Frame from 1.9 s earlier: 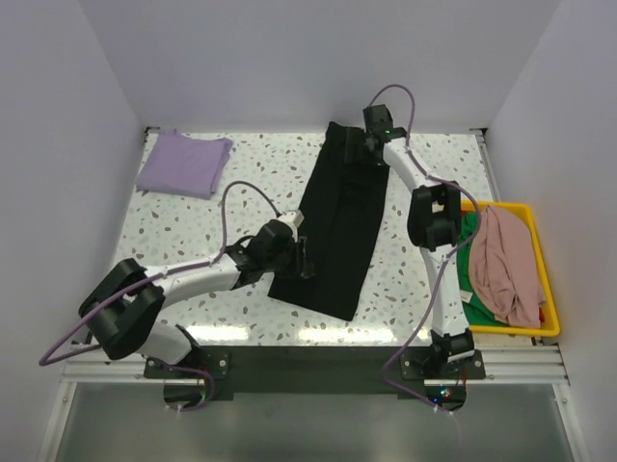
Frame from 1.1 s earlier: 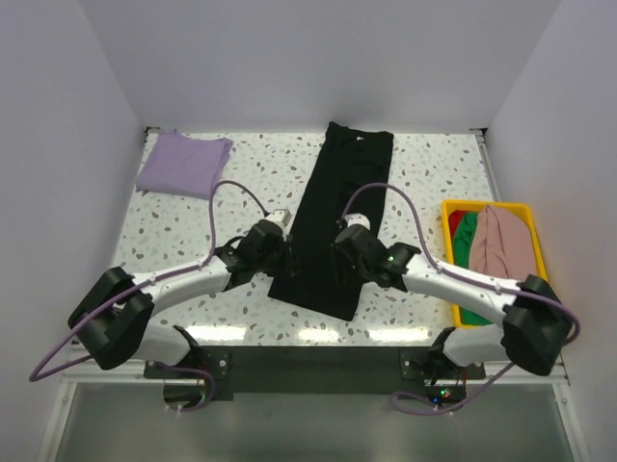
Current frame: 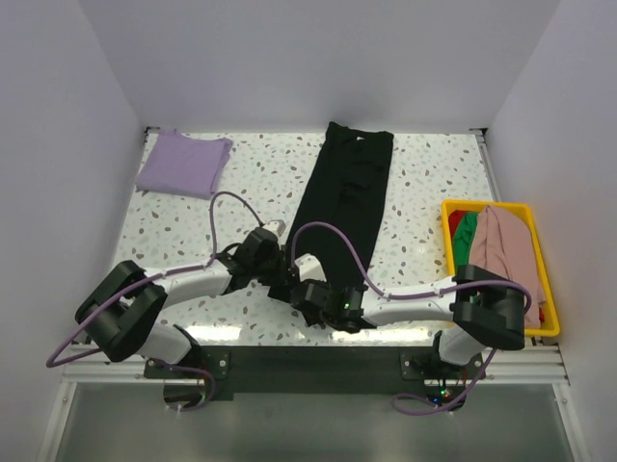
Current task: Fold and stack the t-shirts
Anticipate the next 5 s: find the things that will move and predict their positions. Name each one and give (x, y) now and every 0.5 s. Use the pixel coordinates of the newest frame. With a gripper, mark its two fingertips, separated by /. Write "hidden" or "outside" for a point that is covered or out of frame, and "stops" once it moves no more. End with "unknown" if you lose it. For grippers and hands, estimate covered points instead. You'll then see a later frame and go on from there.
robot's left gripper: (288, 278)/(293, 278) (289, 278)/(294, 278) (289, 278)/(294, 278) (290, 278)/(294, 278) (290, 278)/(294, 278) (290, 278)/(294, 278) (287, 276)/(295, 275) (272, 274)/(286, 273) (268, 288)/(280, 286) (273, 285)/(281, 283) (285, 301)/(285, 301)
robot's right gripper: (306, 309)/(318, 302) (312, 304)/(314, 303) (308, 306)/(316, 302) (312, 303)/(313, 303) (318, 304)/(318, 304) (321, 313)/(321, 313) (330, 300)/(348, 295) (357, 312)/(375, 314) (344, 317)/(359, 321) (341, 311)/(352, 315) (364, 325)/(365, 325)

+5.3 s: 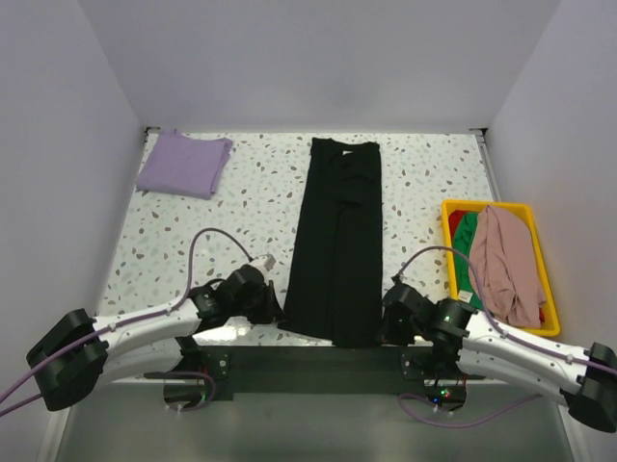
black t-shirt: (338, 244) (339, 227) (340, 215) (341, 206) stops
robot's left gripper: (285, 316)/(285, 316) (302, 272)/(302, 272) (307, 239)/(307, 239) (307, 210)/(307, 210) (307, 203)/(307, 203) (306, 192)/(317, 189) (303, 189)/(315, 187) (309, 222)/(310, 222) (305, 229)/(306, 229) (305, 218)/(310, 217) (322, 201)/(325, 200)
robot's right gripper: (376, 339)/(376, 339) (366, 296)/(367, 296) (372, 250)/(373, 250) (376, 221)/(376, 222) (379, 217)/(380, 217) (372, 197)/(389, 205) (360, 200)/(381, 205) (355, 202)/(362, 203) (362, 198)/(369, 199) (370, 191)/(379, 192) (366, 206)/(374, 207)

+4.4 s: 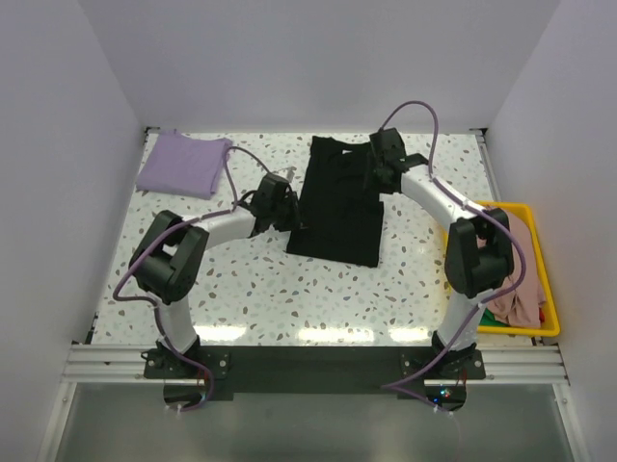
black t-shirt: (339, 203) (339, 202) (336, 206) (324, 231) (316, 244) (314, 249) (314, 251) (314, 251) (314, 251) (315, 251) (318, 245)
robot's left gripper: (302, 225)/(307, 224) (325, 195)/(329, 195) (311, 206)/(313, 205) (292, 237)/(294, 236) (274, 256)/(278, 255) (272, 291)/(274, 291) (271, 306)/(275, 305) (263, 315)/(272, 311) (267, 313)/(274, 310) (272, 312)/(273, 312) (276, 296)/(276, 295)
robot's right gripper: (369, 188)/(378, 189) (366, 204)/(373, 205) (366, 205)/(374, 207) (355, 232)/(362, 233) (351, 252)/(359, 252) (345, 308)/(353, 307) (354, 310)/(366, 311) (361, 320)/(376, 323) (354, 318)/(367, 320) (360, 318)/(361, 318) (364, 304)/(364, 304)

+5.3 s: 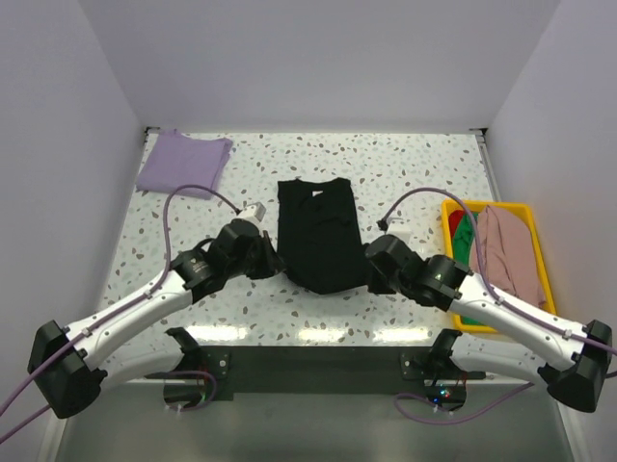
black t-shirt: (319, 237) (322, 242) (322, 237) (324, 222) (320, 207) (320, 206) (320, 206) (320, 206) (316, 205) (291, 193) (243, 169)
robot's left gripper: (284, 265)/(285, 265) (279, 273)/(280, 273) (282, 256)/(283, 256) (289, 197)/(289, 196) (279, 173)/(284, 171) (265, 164)/(279, 158) (264, 194)/(282, 188) (266, 204)/(283, 198) (280, 208)/(292, 205) (263, 176)/(263, 176) (211, 153)/(211, 153)
robot's right gripper: (367, 279)/(367, 279) (371, 283)/(371, 283) (367, 269)/(367, 269) (368, 202)/(368, 202) (353, 176)/(362, 178) (348, 165)/(376, 171) (345, 197)/(373, 201) (346, 194)/(375, 199) (347, 199)/(376, 203) (337, 201)/(366, 204) (320, 189)/(349, 191)

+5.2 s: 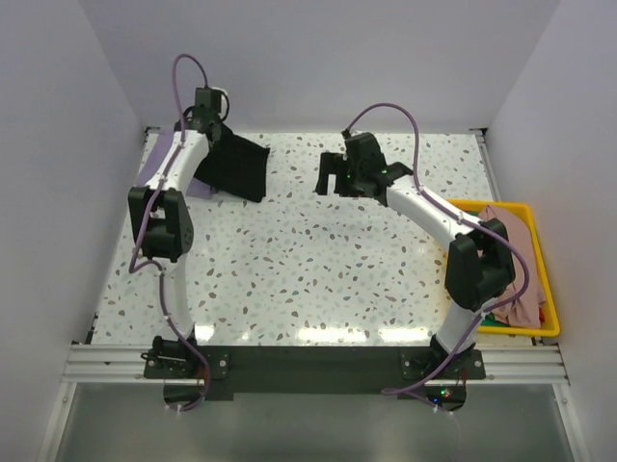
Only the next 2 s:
black t-shirt: (231, 164) (207, 159) (195, 163) (190, 165) (190, 165)
robot's left gripper: (200, 143)/(201, 143) (177, 135)/(177, 135) (149, 129)/(162, 130) (165, 143)/(198, 137) (253, 192)/(288, 195)
robot's right gripper: (318, 189)/(347, 190) (310, 186)/(340, 187) (309, 188)/(339, 187) (322, 186)/(354, 186) (360, 200)/(392, 202)

